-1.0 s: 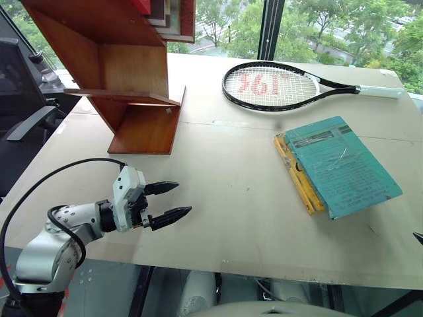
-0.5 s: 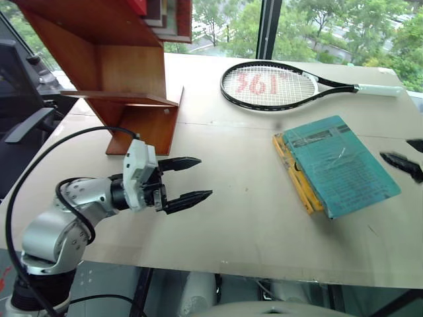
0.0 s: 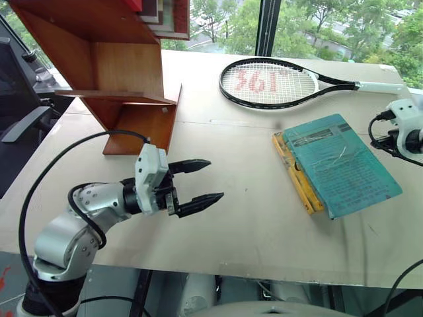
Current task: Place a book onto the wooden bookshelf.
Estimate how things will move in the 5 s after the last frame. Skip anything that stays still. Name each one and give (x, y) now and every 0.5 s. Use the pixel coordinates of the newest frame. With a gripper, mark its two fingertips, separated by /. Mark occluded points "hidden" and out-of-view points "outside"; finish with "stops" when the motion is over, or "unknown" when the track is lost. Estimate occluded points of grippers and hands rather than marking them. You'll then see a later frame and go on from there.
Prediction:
teal book: (339, 165) (323, 168) (298, 177) (295, 177) (288, 182) (284, 186) (284, 186) (284, 186) (279, 188) (234, 130) (210, 80)
yellow book: (322, 166) (315, 167) (297, 172) (293, 171) (292, 172) (295, 174) stops
left gripper: (211, 162)/(224, 193) (210, 167)/(224, 197) (211, 168)/(224, 198) (213, 176)/(226, 205) (211, 177)/(224, 205) (217, 182)/(228, 200) (230, 188)/(234, 190) (260, 178)/(266, 173) (249, 182)/(253, 178) (212, 134)/(215, 134) (190, 86)/(193, 90)
right gripper: (375, 141)/(371, 145) (344, 149)/(343, 152) (322, 156)/(321, 160) (344, 176)/(343, 179) (330, 175)/(330, 179) (339, 171)/(338, 184) (377, 170)/(371, 209) (367, 162)/(364, 203) (358, 159)/(352, 198) (353, 137)/(346, 175) (350, 119)/(341, 157)

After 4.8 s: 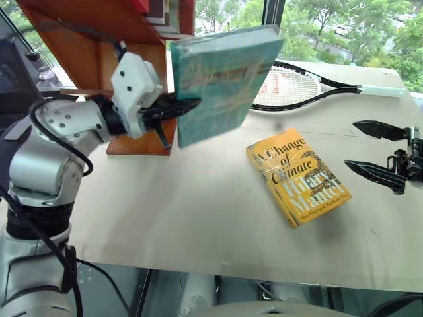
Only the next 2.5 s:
teal book: (221, 87) (192, 69) (156, 72) (121, 84) (109, 86) (118, 85)
left gripper: (198, 98)/(202, 100) (178, 66)/(180, 75) (156, 64)/(157, 75) (119, 73)/(126, 91) (129, 100)/(144, 123) (197, 138)/(211, 147)
right gripper: (352, 124)/(344, 161) (347, 113)/(338, 150) (340, 101)/(330, 138) (336, 88)/(326, 127) (342, 80)/(332, 118) (349, 87)/(336, 124)

